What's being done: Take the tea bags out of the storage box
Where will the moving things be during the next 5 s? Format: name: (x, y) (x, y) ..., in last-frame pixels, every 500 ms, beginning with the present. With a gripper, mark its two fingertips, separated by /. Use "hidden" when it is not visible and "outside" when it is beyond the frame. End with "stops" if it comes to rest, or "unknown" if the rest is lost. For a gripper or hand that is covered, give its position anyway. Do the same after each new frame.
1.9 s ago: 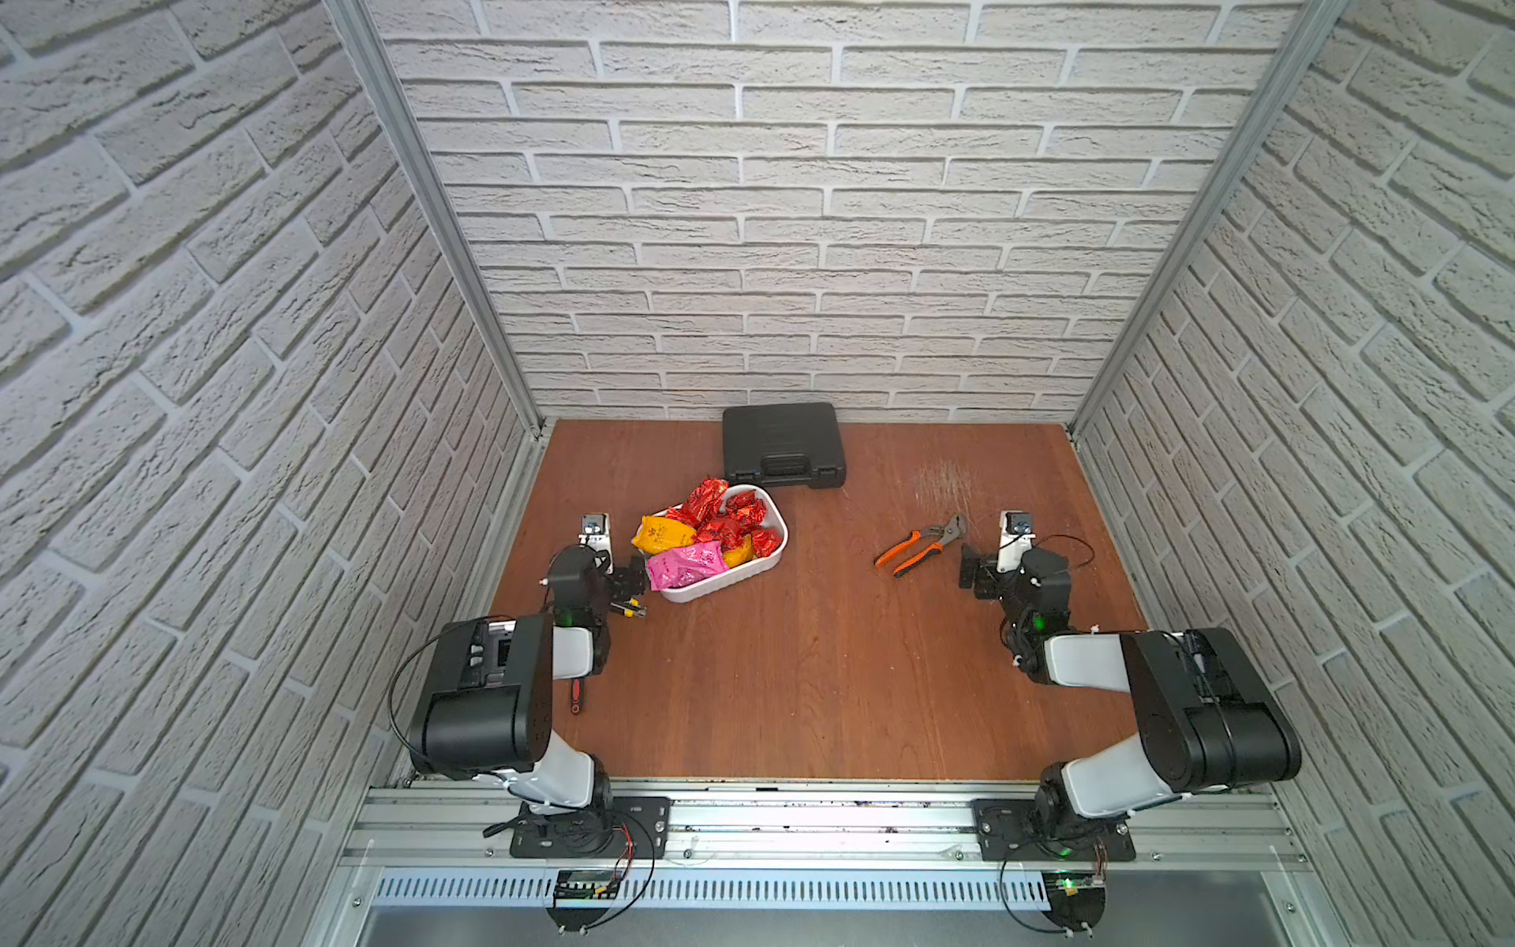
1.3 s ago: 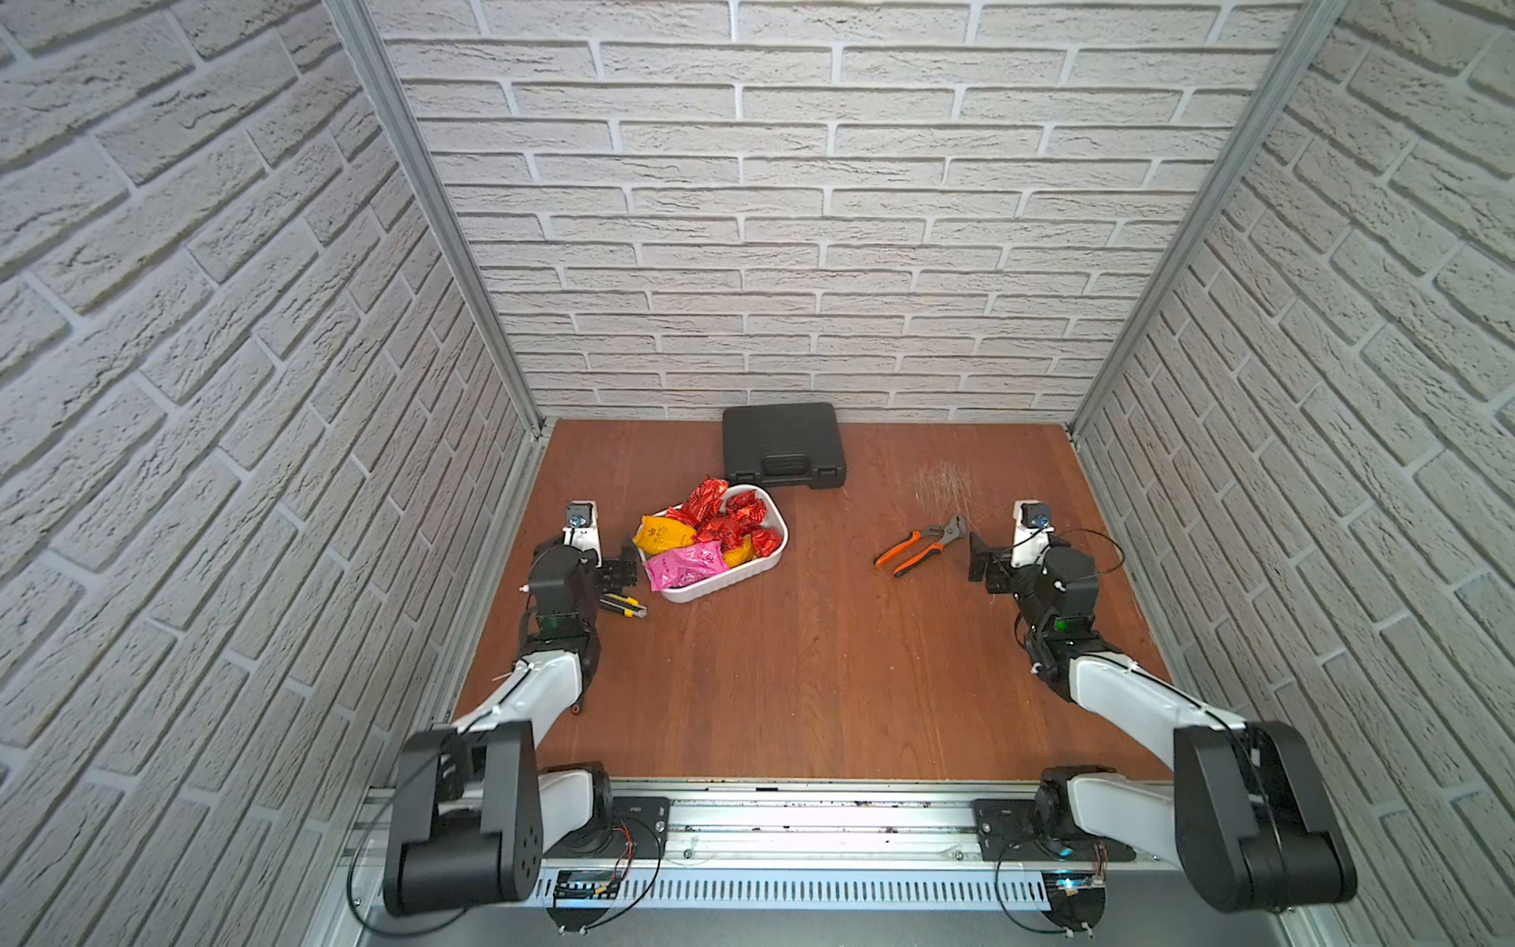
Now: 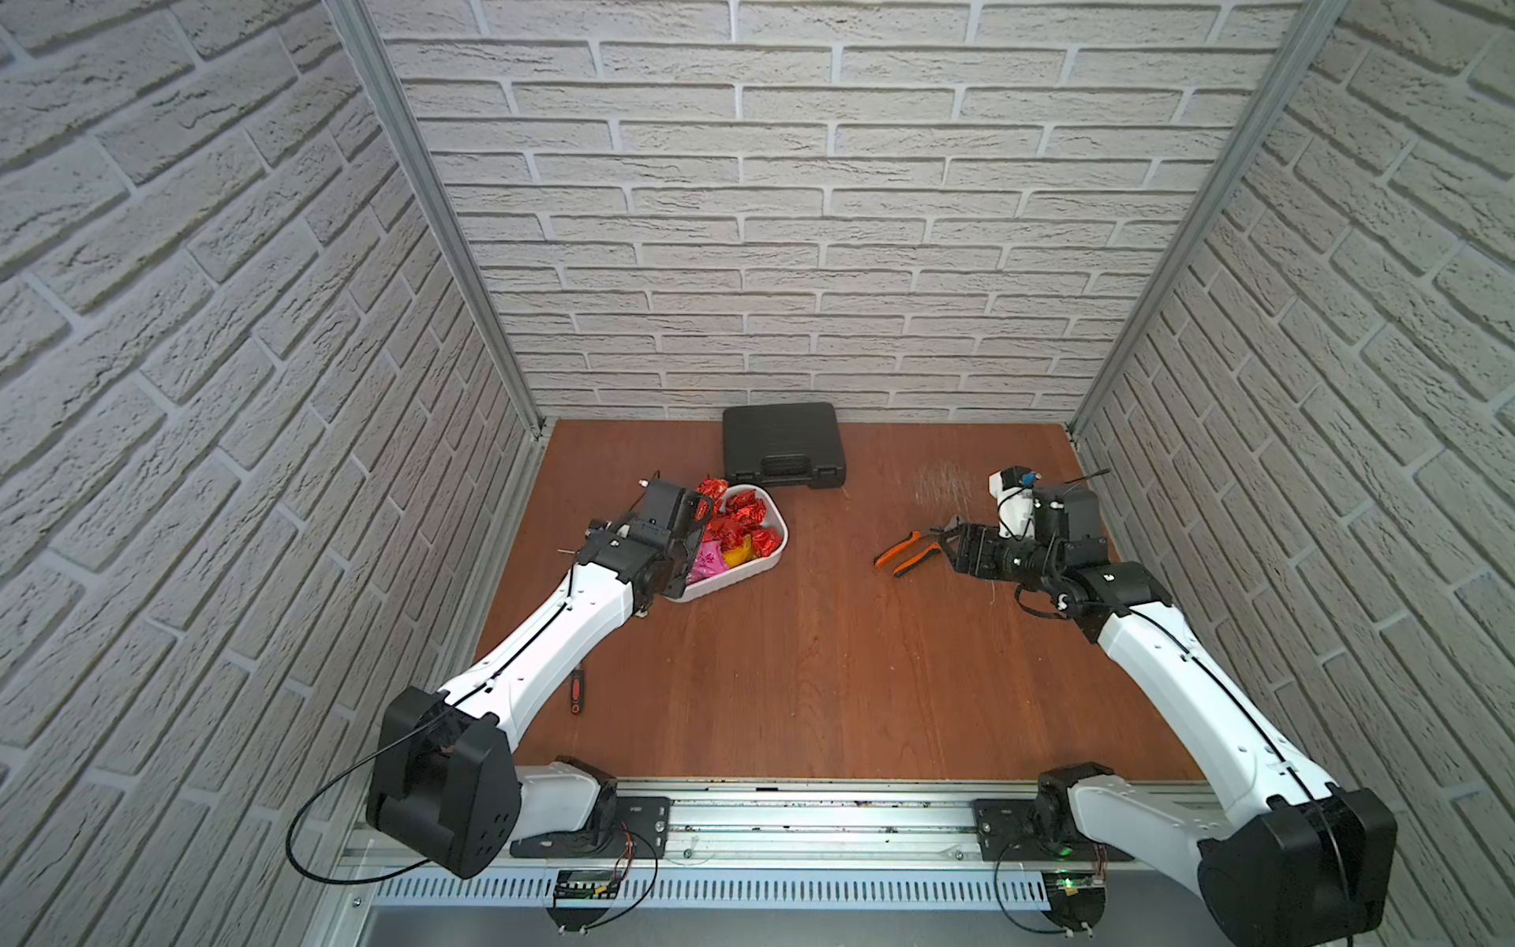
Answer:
pink tea bag: (684, 566) (684, 566) (687, 564) (699, 561) (757, 569) (815, 583) (827, 594) (851, 631) (871, 663) stops
robot's left gripper: (675, 570)/(687, 532) (686, 577)/(692, 543) (689, 568)/(690, 560) (677, 557)/(677, 556) (757, 565)/(758, 565) (811, 591)/(812, 591) (818, 597)/(819, 597) (727, 568)/(774, 561) (624, 578)/(660, 544) (648, 557)/(682, 529) (697, 553)/(723, 517)
robot's right gripper: (940, 539)/(977, 543) (940, 541)/(979, 545) (952, 536)/(993, 536) (956, 528)/(996, 527) (892, 554)/(919, 552) (828, 591)/(853, 588) (827, 580)/(829, 580) (858, 634)/(859, 635) (863, 630)/(899, 639) (780, 558)/(812, 549) (783, 543)/(817, 539)

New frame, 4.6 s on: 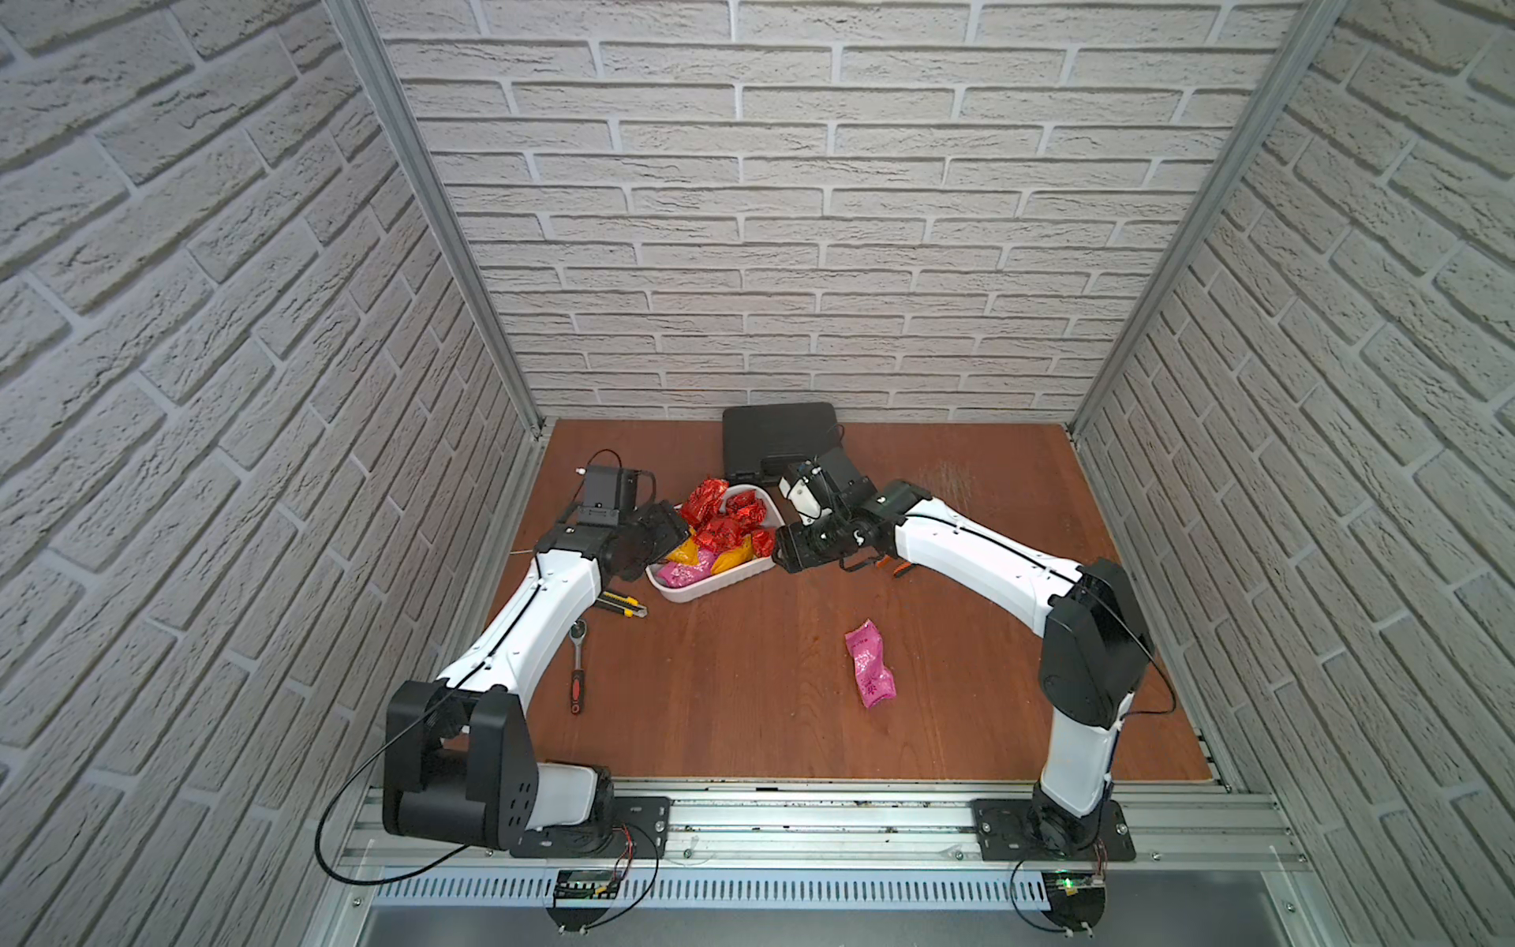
red tea bag: (720, 533) (720, 533) (721, 533) (722, 533) (727, 526) (753, 544) (778, 576) (794, 602) (795, 604) (809, 625) (824, 650)
robot's left gripper: (654, 553)/(687, 526) (697, 555)/(722, 518) (705, 555)/(723, 514) (713, 544)/(721, 522) (716, 528)/(719, 521) (738, 528)/(744, 526) (780, 585)/(785, 585) (797, 593)/(801, 594) (797, 594)/(800, 595) (754, 590)/(800, 596) (626, 576)/(666, 546)
robot's right gripper: (776, 556)/(807, 547) (789, 545)/(823, 541) (802, 543)/(836, 540) (802, 543)/(836, 540) (803, 539)/(838, 536) (805, 536)/(837, 534) (827, 590)/(857, 593) (801, 580)/(826, 585) (799, 574)/(808, 576) (816, 594)/(817, 594) (828, 630)/(842, 633)

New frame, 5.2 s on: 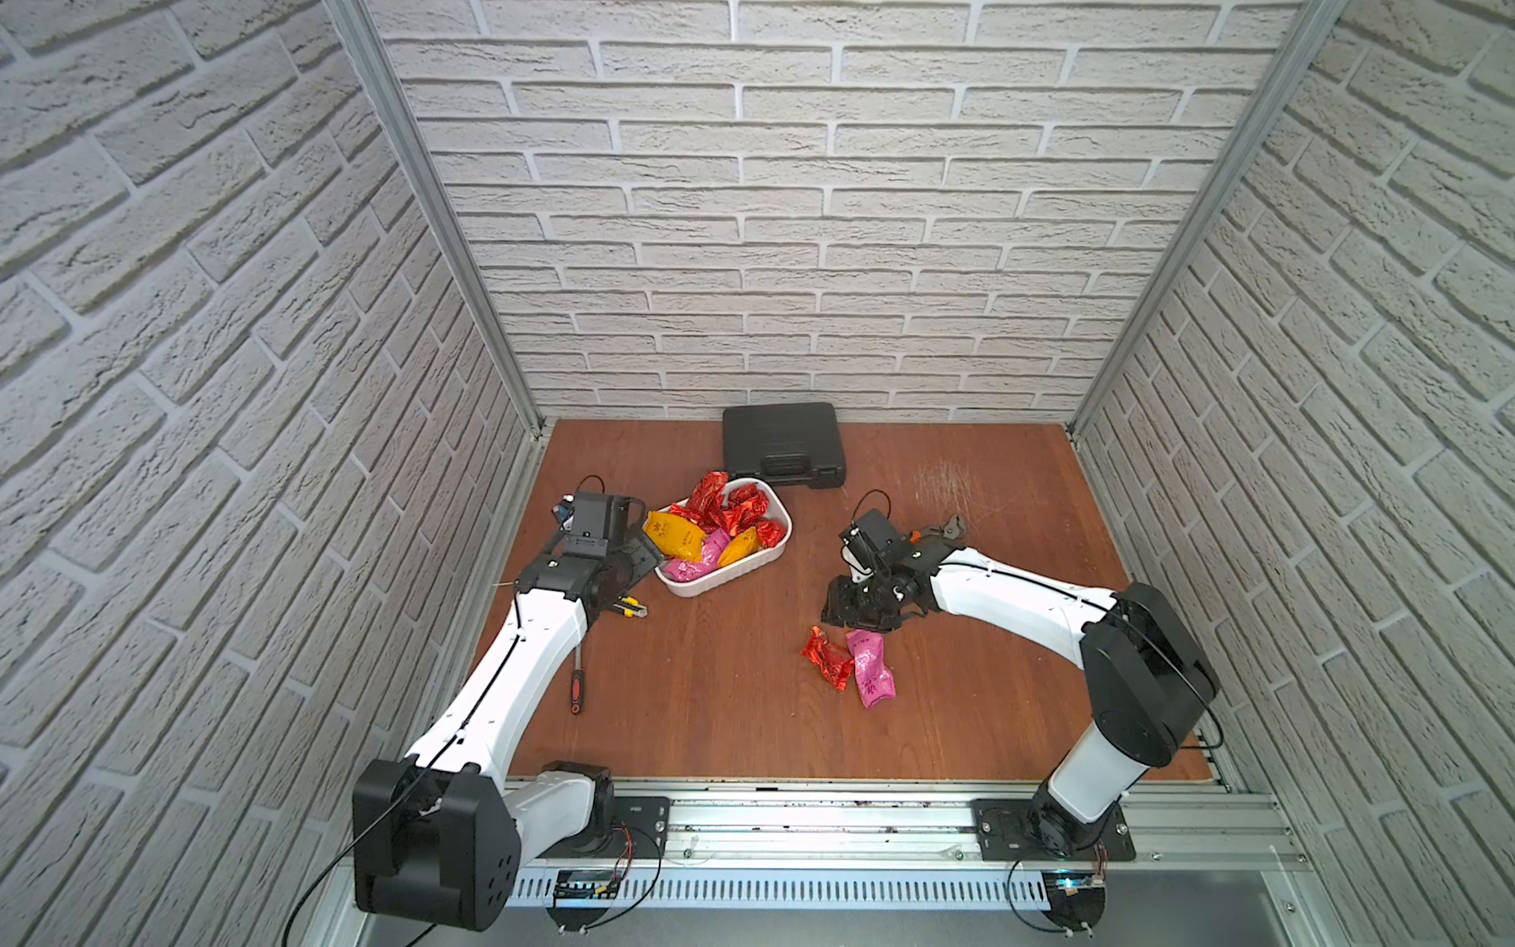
small red tea bag: (769, 533) (769, 533) hidden hidden hidden (807, 556) (836, 597) stops
robot's left gripper: (614, 578)/(648, 549) (634, 563)/(659, 541) (641, 574)/(664, 554) (650, 579)/(667, 565) (655, 582)/(670, 570) (647, 590)/(665, 576) (643, 588)/(667, 573) (660, 538)/(693, 531) (680, 480)/(723, 493) (691, 484)/(726, 496) (705, 490)/(725, 496)
robot's right gripper: (823, 619)/(849, 623) (770, 539)/(797, 533) (755, 536)/(781, 526) (758, 541)/(777, 533) (772, 534)/(778, 531) (797, 545)/(802, 543) (836, 598)/(841, 597) (840, 605)/(863, 606) (851, 563)/(883, 564) (860, 559)/(892, 560) (863, 557)/(895, 559)

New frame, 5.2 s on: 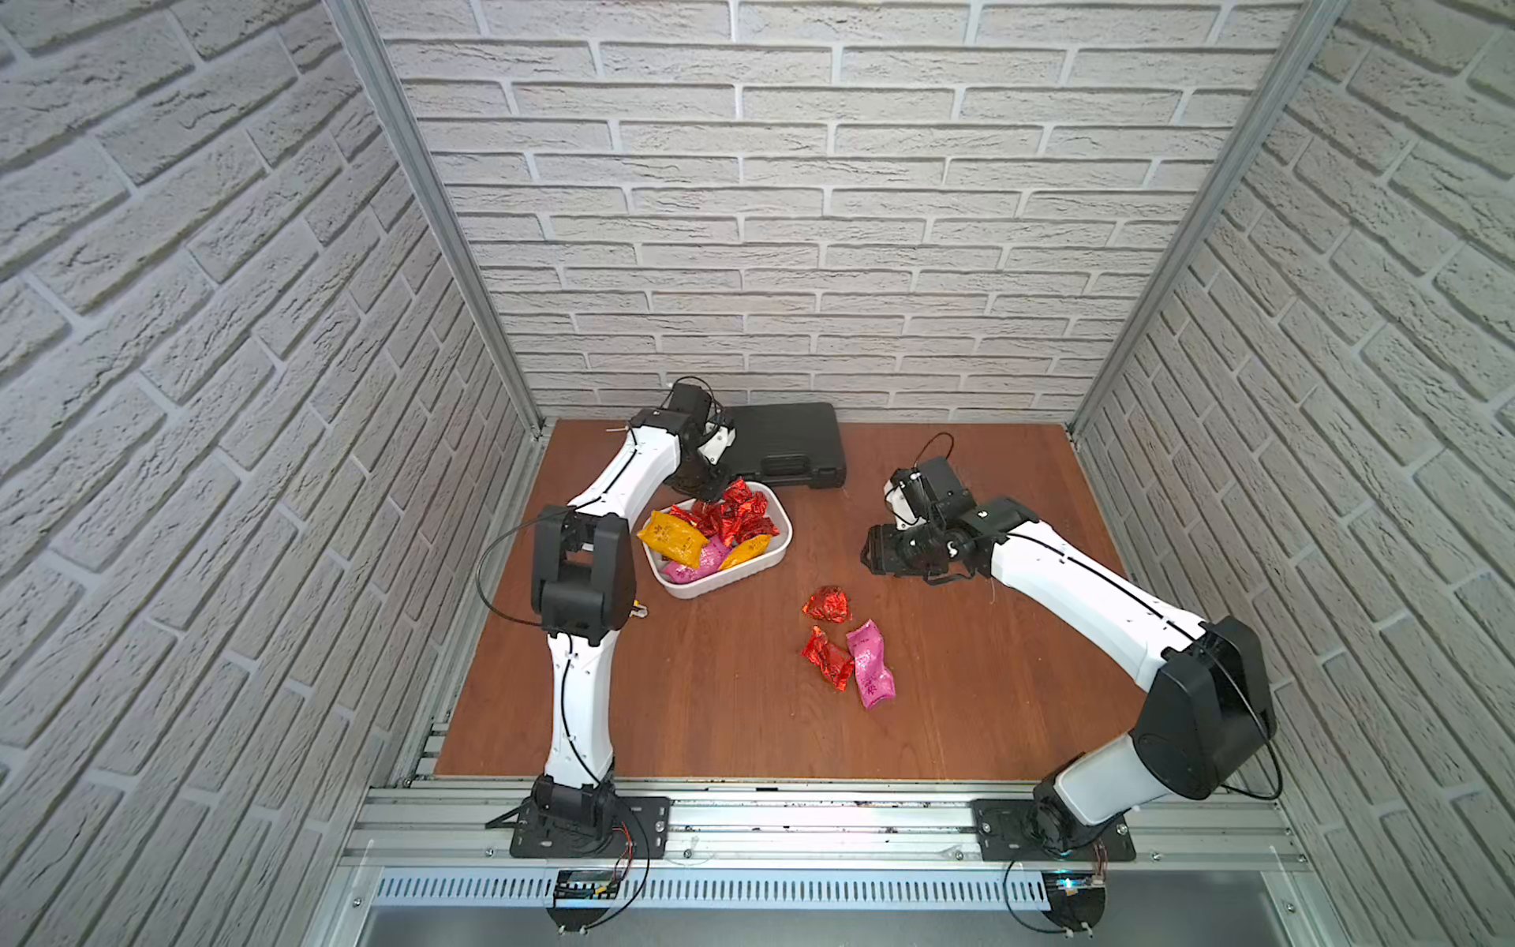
red tea bag: (710, 497) (715, 508) (749, 577) (777, 622) stops
yellow tea bag: (672, 537) (672, 537) (672, 537) (672, 537) (672, 537) hidden (672, 537) (670, 537) (669, 539) (691, 539) (755, 538)
robot's left gripper: (711, 492)/(722, 495) (712, 481)/(714, 481) (748, 559)/(749, 559) (785, 618)/(787, 618) (765, 594)/(797, 591) (607, 557)/(633, 533) (592, 582)/(615, 555) (600, 590)/(623, 566) (601, 590)/(624, 566) (581, 587)/(606, 562) (622, 559)/(653, 545)
robot's right gripper: (864, 557)/(896, 558) (866, 556)/(898, 557) (883, 583)/(914, 586) (900, 600)/(932, 603) (908, 607)/(940, 611) (820, 558)/(848, 550) (713, 535)/(736, 525) (683, 536)/(704, 530) (681, 543)/(684, 542) (688, 536)/(690, 536) (773, 551)/(775, 551)

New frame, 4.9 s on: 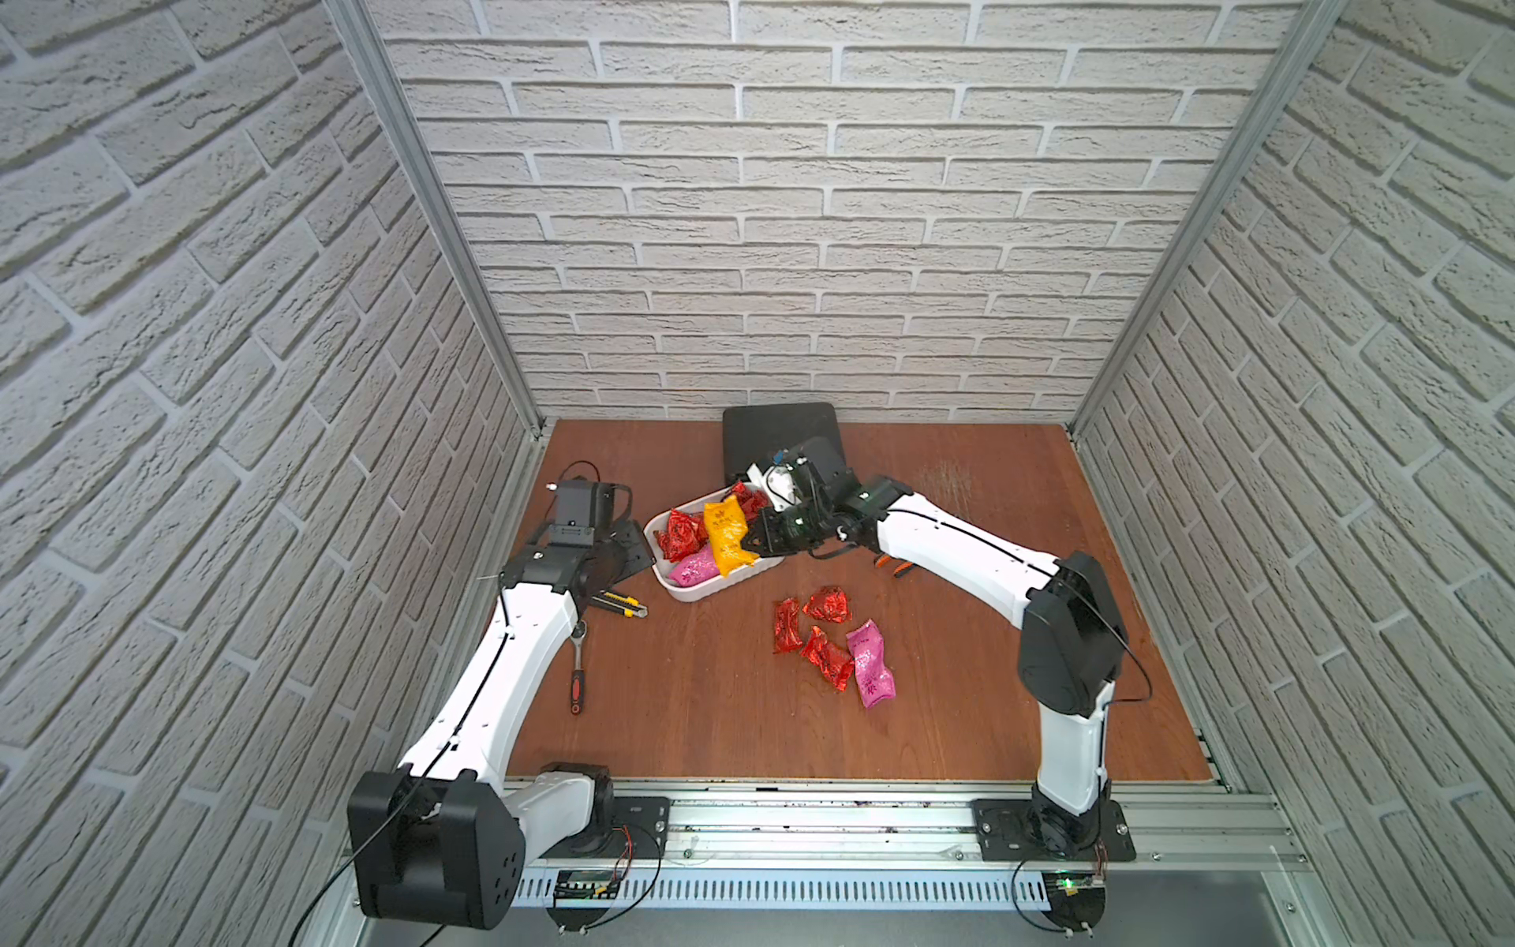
white storage box: (720, 542) (720, 542) (720, 542) (720, 542) (720, 547) (720, 570) (710, 578) stops
yellow tea bag: (729, 533) (828, 551) stops
robot's left gripper: (613, 561)/(644, 545) (629, 570)/(661, 550) (635, 573)/(665, 551) (642, 579)/(662, 566) (659, 577)/(662, 575) (671, 630)/(674, 627) (657, 644)/(673, 618) (669, 572)/(709, 558) (714, 565)/(750, 564) (728, 563)/(760, 561) (745, 565)/(756, 565)
robot's right gripper: (745, 543)/(746, 542) (845, 568)/(847, 569) (825, 548)/(833, 551) (837, 536)/(859, 544) (862, 553)/(883, 560) (875, 564)/(897, 569) stops

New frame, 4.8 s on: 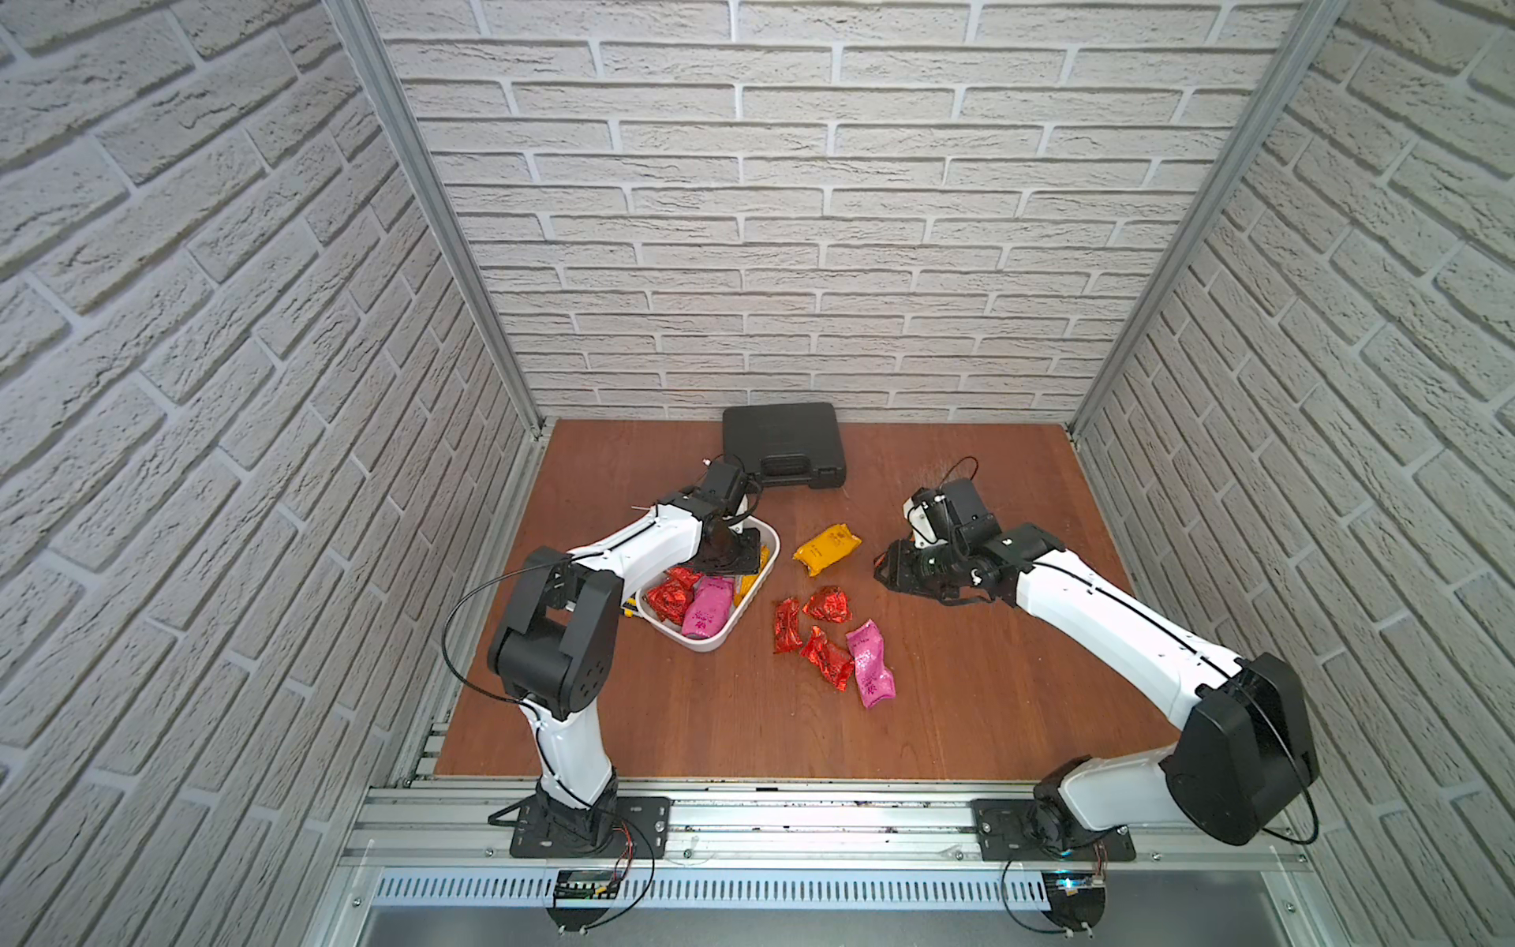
yellow tea bag: (750, 568) (754, 568) (762, 555) (769, 554) (772, 554) (779, 556) (814, 565) (850, 574) stops
robot's left gripper: (738, 567)/(760, 566) (749, 565)/(752, 565) (746, 535)/(748, 535) (755, 540)/(757, 539) (759, 542)/(760, 541) (750, 545)/(759, 536) (710, 534)/(737, 518) (673, 550)/(707, 545) (664, 559)/(701, 554) (656, 580)/(688, 582) (665, 593)/(679, 594)
robot's right gripper: (876, 574)/(898, 579) (877, 574)/(899, 578) (856, 561)/(878, 564) (781, 582)/(802, 569) (767, 573)/(783, 564) (790, 574)/(791, 574) (859, 600)/(860, 599) (868, 603)/(871, 603) (864, 591)/(886, 584) stops

